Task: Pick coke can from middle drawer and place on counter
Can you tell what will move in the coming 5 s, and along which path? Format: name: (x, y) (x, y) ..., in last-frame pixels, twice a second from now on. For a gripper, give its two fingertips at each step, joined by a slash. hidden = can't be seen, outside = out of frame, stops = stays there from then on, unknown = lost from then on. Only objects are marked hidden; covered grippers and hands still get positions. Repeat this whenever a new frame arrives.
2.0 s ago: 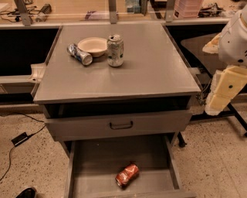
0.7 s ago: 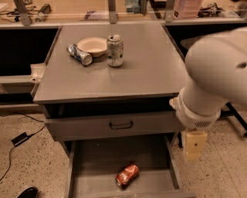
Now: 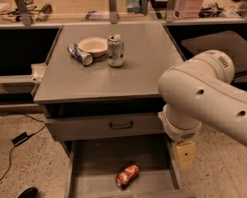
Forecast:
robot gripper: (159, 114)/(184, 170) (151, 118)/(180, 172) (144, 121)/(176, 173) (140, 127)/(174, 174) (137, 132)/(173, 175) (131, 137)/(167, 177) (123, 139)/(152, 179) (119, 151)/(139, 182) (116, 159)/(130, 186) (113, 163)/(129, 190) (110, 168)/(129, 193)

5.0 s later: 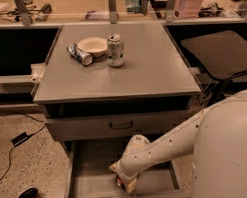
red coke can: (127, 175) (127, 175) (127, 176) (127, 175) (129, 173) (133, 168) (144, 158) (150, 156) (150, 155) (154, 143) (169, 123)
robot gripper: (110, 168)/(129, 193) (108, 168)/(127, 191) (110, 171)/(126, 190) (112, 172)/(125, 188) (114, 169)/(125, 186) (119, 163)/(129, 181) (130, 151)/(139, 170) (137, 148)/(145, 168) (138, 147)/(146, 167) (145, 133)/(150, 155) (167, 111)/(167, 135)

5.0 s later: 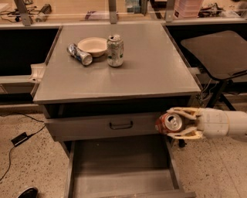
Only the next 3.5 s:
red coke can: (169, 123) (167, 114) (156, 92) (152, 72) (155, 61) (155, 63) (156, 66) (156, 66)
robot gripper: (167, 111)/(167, 135) (165, 102)/(165, 126) (155, 77)/(156, 102) (149, 54)/(150, 78) (151, 40)/(151, 61) (152, 43)/(151, 62) (153, 47)/(151, 63) (153, 47)/(151, 63)

